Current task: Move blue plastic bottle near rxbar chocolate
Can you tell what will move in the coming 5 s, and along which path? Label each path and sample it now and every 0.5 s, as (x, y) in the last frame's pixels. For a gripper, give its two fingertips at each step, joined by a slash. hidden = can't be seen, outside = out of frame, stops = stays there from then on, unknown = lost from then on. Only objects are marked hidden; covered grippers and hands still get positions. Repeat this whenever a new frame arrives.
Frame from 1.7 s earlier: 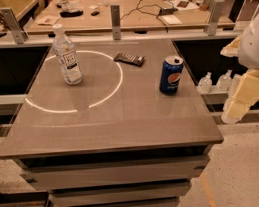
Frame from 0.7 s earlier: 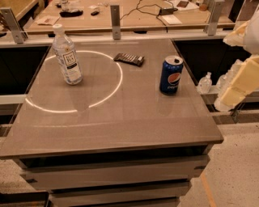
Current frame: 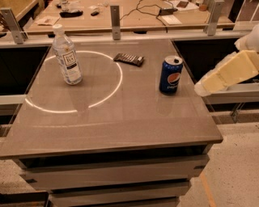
robot gripper with yellow fingers: (197, 90)/(236, 44) (191, 78)/(237, 38) (183, 63)/(235, 24) (176, 45)/(232, 6) (168, 29)/(227, 0) (151, 10)/(213, 0) outside outside outside outside outside

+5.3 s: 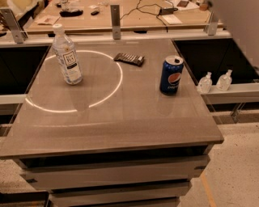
robot gripper with yellow fingers: (22, 11)/(83, 0) (29, 45)/(86, 16) (32, 58)/(88, 26) (33, 61)/(89, 31) (35, 63)/(91, 37) (34, 60)/(91, 35) (34, 55)/(91, 36) (37, 55)/(92, 39) (39, 58)/(91, 42) (50, 59)/(85, 48) (56, 58)/(81, 49)

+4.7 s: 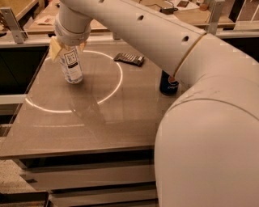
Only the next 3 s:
clear plastic bottle with blue-white label: (69, 56) (69, 55) (75, 49) (84, 42) (93, 40) (99, 39) (102, 40)
robot gripper with yellow fingers: (55, 59)/(82, 49) (57, 58)/(81, 49) (64, 52)/(86, 43) (73, 45)/(95, 37) (83, 42)/(104, 35) (90, 41)/(109, 35) (93, 42)/(113, 36)

